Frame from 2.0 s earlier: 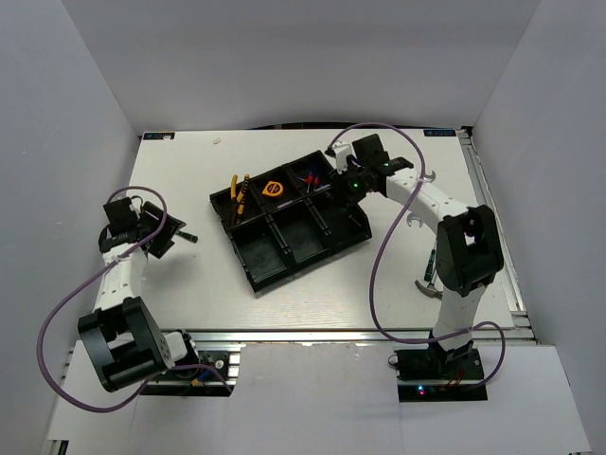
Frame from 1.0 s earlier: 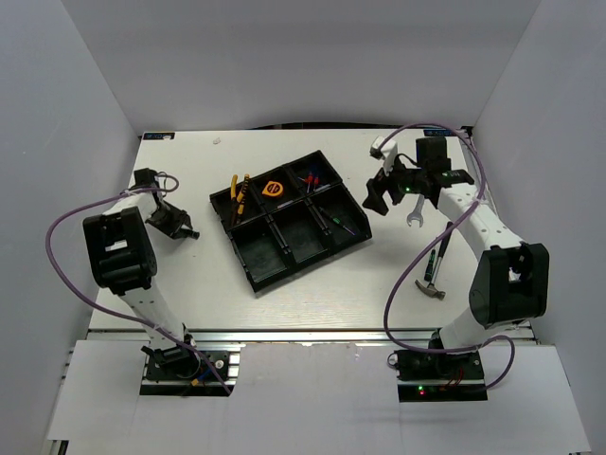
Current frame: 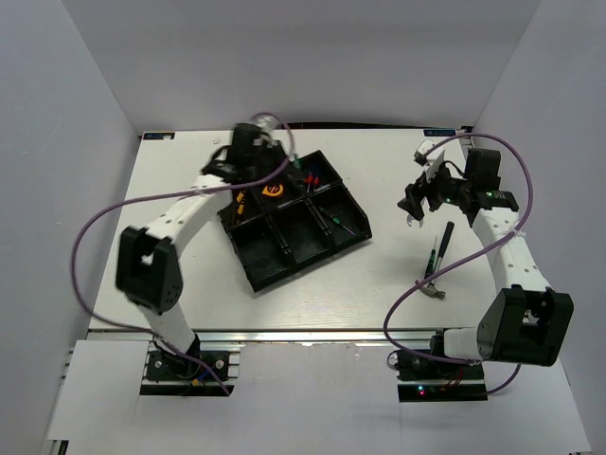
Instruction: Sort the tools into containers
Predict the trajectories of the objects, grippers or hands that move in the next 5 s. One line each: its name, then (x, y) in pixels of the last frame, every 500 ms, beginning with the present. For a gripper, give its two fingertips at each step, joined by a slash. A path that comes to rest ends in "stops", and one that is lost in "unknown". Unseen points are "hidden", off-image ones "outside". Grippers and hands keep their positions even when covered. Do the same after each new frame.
small green-and-black screwdriver: (295, 159) (344, 194) (335, 216) (331, 225) stops
larger green-and-black screwdriver: (431, 260) (431, 260) (431, 260) (431, 260) (431, 260) (430, 260) (430, 259) (429, 257) (414, 248) (381, 217) (351, 204)
robot's left gripper: (300, 178)/(302, 177) (344, 211)/(346, 211) (337, 210)/(347, 210) (303, 175)/(322, 177) (263, 195)/(283, 193) (261, 197)/(280, 194) (258, 198)/(278, 195) (255, 198)/(275, 194) (254, 199)/(274, 195) (253, 200)/(273, 195) (246, 203)/(267, 198)
robot's right gripper: (398, 203)/(417, 181) (409, 215)/(431, 197) (409, 230)/(430, 214) (415, 255)/(441, 247) (418, 261)/(439, 259) (420, 263)/(438, 262) (423, 262)/(436, 261) (427, 259)/(431, 259) (415, 249)/(419, 250) (383, 222)/(386, 221) (345, 202)/(348, 200)

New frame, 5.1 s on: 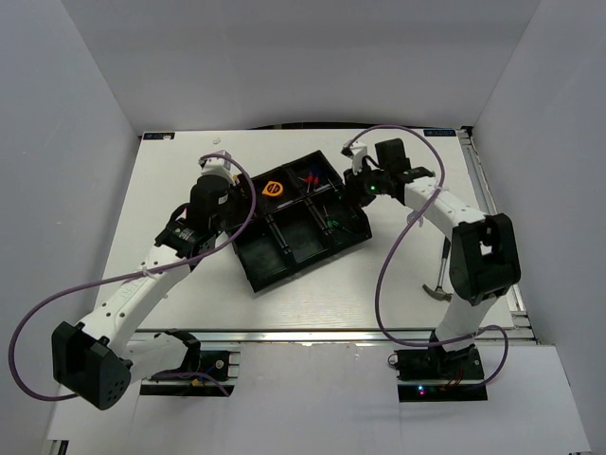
larger green-and-black screwdriver: (347, 203) (346, 214) stops
claw hammer: (443, 263) (443, 263) (443, 263) (443, 263) (443, 263) (445, 261) (446, 255) (438, 236) (424, 214) (387, 199) (321, 195)
robot's right gripper: (342, 201)/(344, 199) (339, 205)/(347, 198) (366, 196)/(377, 184) (425, 245)/(446, 239) (433, 256)/(452, 256) (442, 252)/(454, 253) (446, 248)/(452, 249) (435, 216)/(440, 216) (424, 203)/(429, 202) (389, 190)/(393, 188) (307, 188)/(310, 185)

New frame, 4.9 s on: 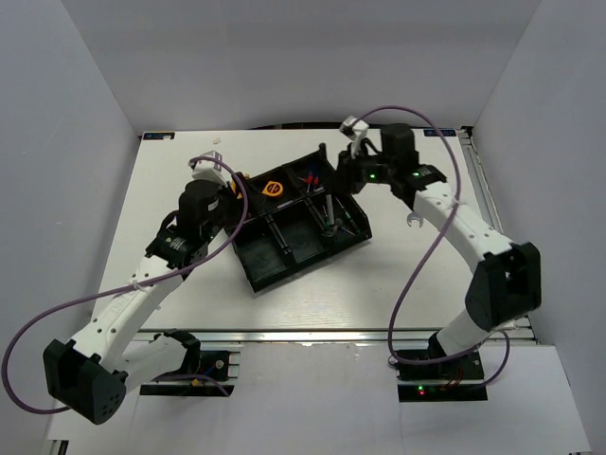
claw hammer: (329, 192) (300, 200) (298, 208) (297, 217) stops
silver open-end wrench: (421, 198) (421, 198) (421, 198) (421, 198) (421, 198) (421, 198) (421, 198) (422, 198) (424, 200) (425, 211) (422, 220)
robot's left gripper: (240, 200)/(263, 195) (229, 201)/(253, 194) (227, 203)/(251, 196) (227, 204)/(251, 196) (227, 204)/(251, 197) (234, 204)/(258, 197) (238, 205)/(262, 198) (240, 205)/(264, 199) (261, 206)/(282, 200) (297, 202)/(316, 197) (316, 203)/(333, 198)
robot's right gripper: (324, 184)/(327, 180) (288, 191)/(291, 189) (283, 193)/(286, 190) (290, 210)/(295, 205) (323, 197)/(335, 190) (400, 189)/(427, 184) (412, 204)/(436, 204) (417, 200)/(427, 201) (424, 202)/(429, 203) (424, 213)/(429, 214) (420, 220)/(426, 222)

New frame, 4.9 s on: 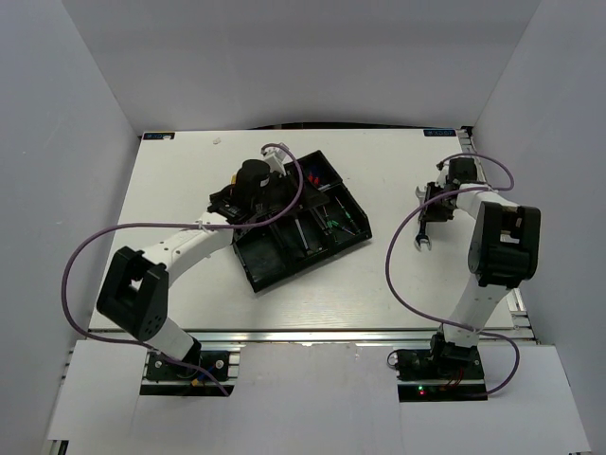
silver open-end wrench: (422, 219) (420, 224) (421, 229) (424, 229) (424, 229) (425, 229) (427, 229) (419, 221) (412, 211) (399, 206) (386, 208)
robot's left gripper: (311, 203)/(328, 199) (331, 203)/(348, 198) (340, 207)/(356, 202) (336, 201)/(353, 198) (328, 195)/(346, 193) (325, 200)/(343, 197) (338, 202)/(354, 198) (359, 203)/(374, 196) (371, 202)/(387, 194) (380, 196)/(397, 189) (378, 196)/(394, 191)
robot's right gripper: (421, 218)/(427, 220) (418, 221)/(424, 222) (419, 229)/(424, 230) (423, 231)/(429, 231) (421, 228)/(435, 228) (424, 226)/(431, 226) (424, 226)/(429, 226) (418, 219)/(423, 219) (412, 210)/(417, 210) (391, 201)/(396, 202) (383, 204)/(388, 205)

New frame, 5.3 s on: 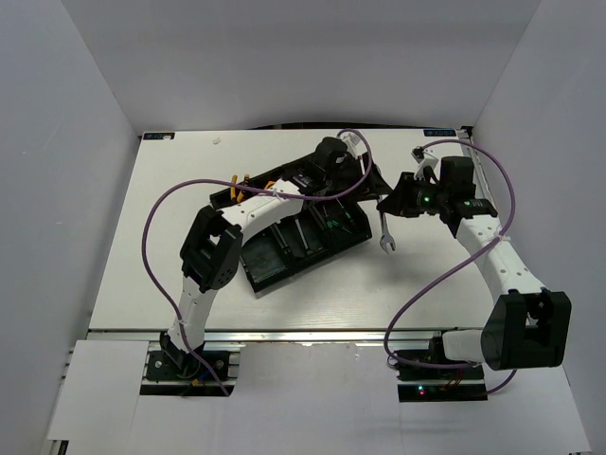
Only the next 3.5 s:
silver open-end wrench: (383, 210) (374, 215) (335, 223) (296, 232) (263, 239) stops
robot's left gripper: (379, 196)/(392, 192) (379, 200)/(379, 200) (280, 180)/(280, 180) (255, 209)/(255, 209) (250, 208)/(262, 207) (227, 185)/(252, 185) (216, 189)/(243, 190) (213, 201)/(239, 202)
robot's right gripper: (378, 205)/(382, 205) (369, 207)/(380, 206) (362, 212)/(377, 197) (366, 219)/(378, 199) (370, 219)/(382, 199) (379, 207)/(395, 187) (390, 183)/(411, 167) (405, 179)/(434, 167)

